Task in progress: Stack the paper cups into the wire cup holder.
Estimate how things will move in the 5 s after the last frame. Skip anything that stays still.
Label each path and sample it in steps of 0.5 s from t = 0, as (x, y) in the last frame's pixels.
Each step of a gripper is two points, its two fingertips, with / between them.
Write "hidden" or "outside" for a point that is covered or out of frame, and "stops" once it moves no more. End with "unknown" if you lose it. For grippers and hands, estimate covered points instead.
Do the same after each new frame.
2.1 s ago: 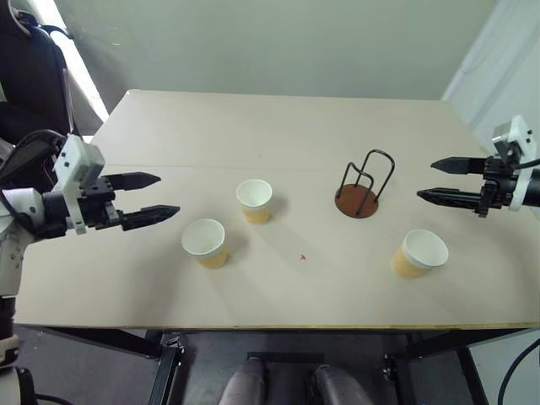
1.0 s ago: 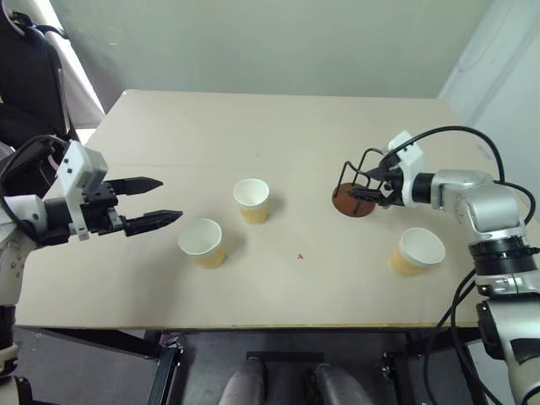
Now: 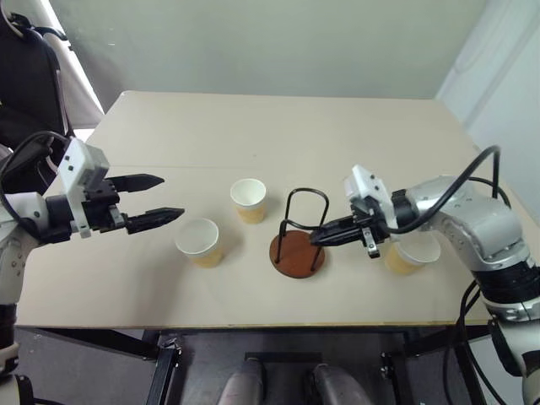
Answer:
wire cup holder with wooden base: (300, 237) (300, 248) stops
yellow and white paper cup: (413, 251) (412, 251) (413, 251) (411, 251) (413, 254) (404, 246) (360, 204) (321, 192) (314, 207) (295, 242) (298, 243)
left gripper: (165, 181)/(186, 210) (161, 185)/(181, 214) (170, 179)/(187, 211) (203, 200)/(208, 242) (207, 198)/(208, 246) (206, 188)/(209, 239) (201, 192)/(206, 241) (196, 195)/(203, 244) (192, 202)/(200, 251) (188, 207)/(197, 256) (185, 228)/(189, 267)
right gripper: (310, 235)/(310, 242) (307, 243)/(306, 255) (330, 225)/(337, 267) (400, 225)/(400, 267) (403, 239)/(403, 279) (396, 242)/(393, 275) (371, 201)/(357, 228) (338, 191)/(321, 213) (326, 207)/(314, 226) (320, 192)/(330, 240) (388, 173)/(391, 212)

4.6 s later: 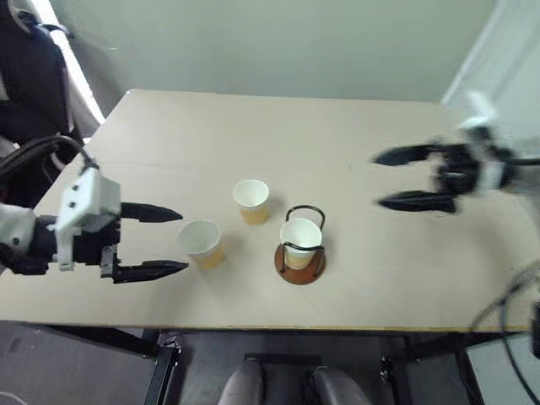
yellow and white paper cup: (202, 244) (197, 245) (192, 246) (205, 231) (254, 199) (299, 199) (305, 225) (301, 234) (306, 236) stops
yellow and white paper cup: (251, 202) (247, 203) (243, 204) (245, 203) (250, 203) (253, 205) (255, 204) (252, 204) (257, 204) (256, 199) (288, 171)
left gripper: (183, 218)/(189, 265) (186, 231)/(189, 267) (188, 244)/(188, 269) (202, 236)/(204, 246) (245, 203)/(248, 212) (287, 201)/(290, 212) (296, 215)/(290, 228) (280, 172)/(273, 204) (260, 177)/(255, 213) (251, 195)/(251, 216) (276, 177)/(281, 188)
right gripper: (371, 160)/(376, 202) (394, 177)/(397, 216) (416, 194)/(418, 230) (425, 202)/(429, 240) (428, 203)/(435, 247) (432, 200)/(435, 247) (434, 202)/(433, 247) (435, 202)/(433, 247) (433, 201)/(430, 246) (432, 202)/(428, 246) (432, 200)/(427, 243)

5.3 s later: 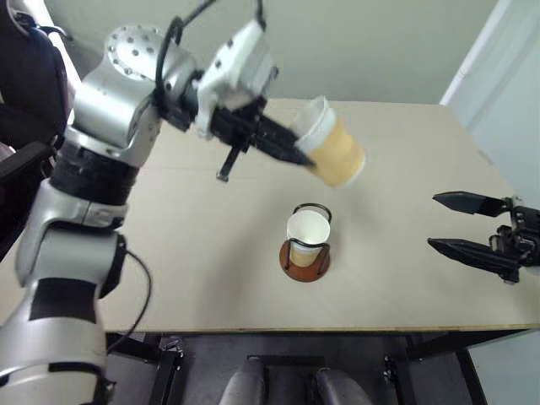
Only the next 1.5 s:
yellow and white paper cup: (328, 142) (305, 201) (302, 208) (303, 215)
left gripper: (309, 152)/(316, 165) (292, 202)/(297, 219) (288, 204)/(284, 225) (308, 198)/(284, 235)

